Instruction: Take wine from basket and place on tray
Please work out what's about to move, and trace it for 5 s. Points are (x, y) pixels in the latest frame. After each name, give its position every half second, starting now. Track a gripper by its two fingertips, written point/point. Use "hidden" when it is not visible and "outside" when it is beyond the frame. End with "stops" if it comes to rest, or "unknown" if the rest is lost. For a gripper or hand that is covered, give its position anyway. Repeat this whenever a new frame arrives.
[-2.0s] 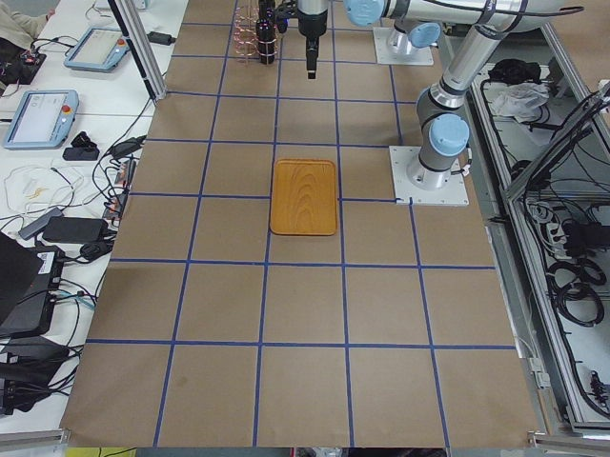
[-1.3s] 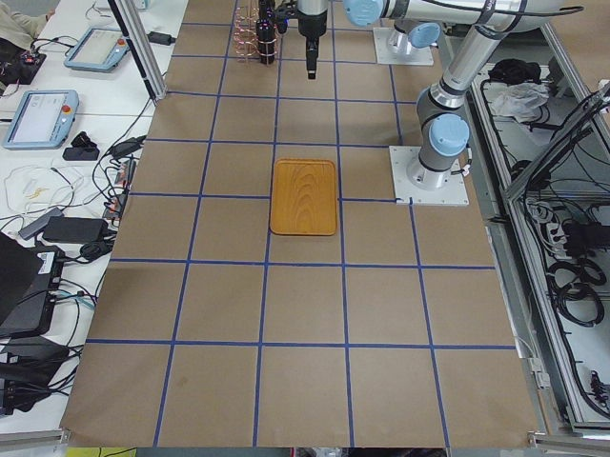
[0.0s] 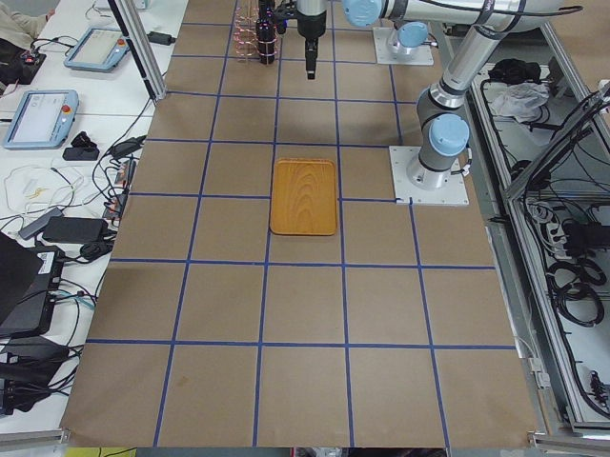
dark wine bottle: (266, 29) (266, 29) (266, 24) (266, 18) (266, 11) (267, 8) (274, 22) (292, 63) (299, 83) (302, 93) (304, 99)
robot's left gripper: (311, 79)/(312, 60) (311, 79)/(312, 60) (311, 79)/(313, 60) (311, 78)/(312, 59) (307, 80)/(309, 62) (308, 88)/(308, 71) (306, 93)/(307, 76) (307, 108)/(306, 89) (309, 123)/(306, 103) stops
robot's right gripper: outside outside outside outside outside outside (307, 2)/outside (301, 39)/(304, 33) (298, 64)/(301, 59) (301, 70)/(305, 65) (302, 72)/(307, 66)

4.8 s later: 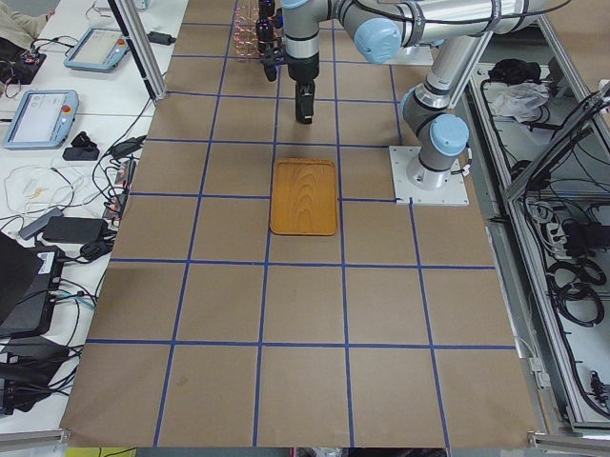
dark wine bottle: (304, 99) (304, 99) (304, 99) (304, 99) (304, 99) (304, 99) (304, 99) (304, 99) (299, 98) (292, 98) (292, 110)
robot's left gripper: (308, 124)/(305, 103) (306, 122)/(303, 101) (301, 107)/(296, 84) (299, 78)/(299, 57) (309, 66)/(313, 48) (308, 77)/(312, 59) (306, 84)/(310, 69) (307, 84)/(310, 70) (307, 80)/(309, 72) (303, 78)/(305, 72) (288, 82)/(290, 75)
robot's right gripper: (302, 71)/(306, 66) (300, 72)/(307, 62) (291, 46)/(300, 33) (292, 5)/outside outside outside stops

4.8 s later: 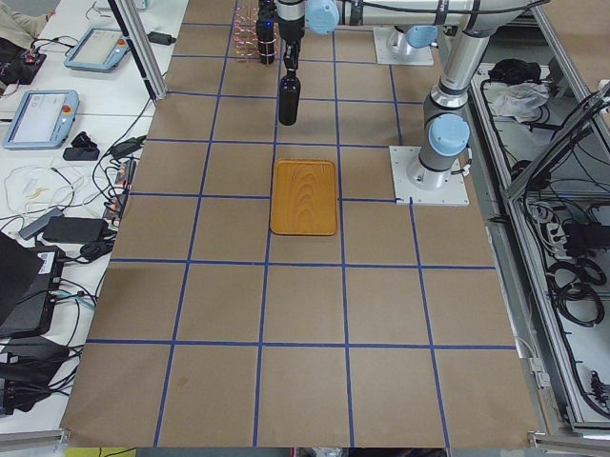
dark wine bottle: (289, 97) (295, 124) (301, 151) (306, 173) (308, 176) stops
robot's left gripper: (295, 76)/(297, 70) (284, 100)/(286, 93) (298, 139)/(299, 131) (310, 160)/(311, 152) (310, 164)/(312, 156) (308, 165)/(310, 156) (309, 161)/(310, 137) (313, 124)/(311, 102) (316, 95)/(314, 75) (316, 89)/(315, 70) (312, 82)/(313, 64)

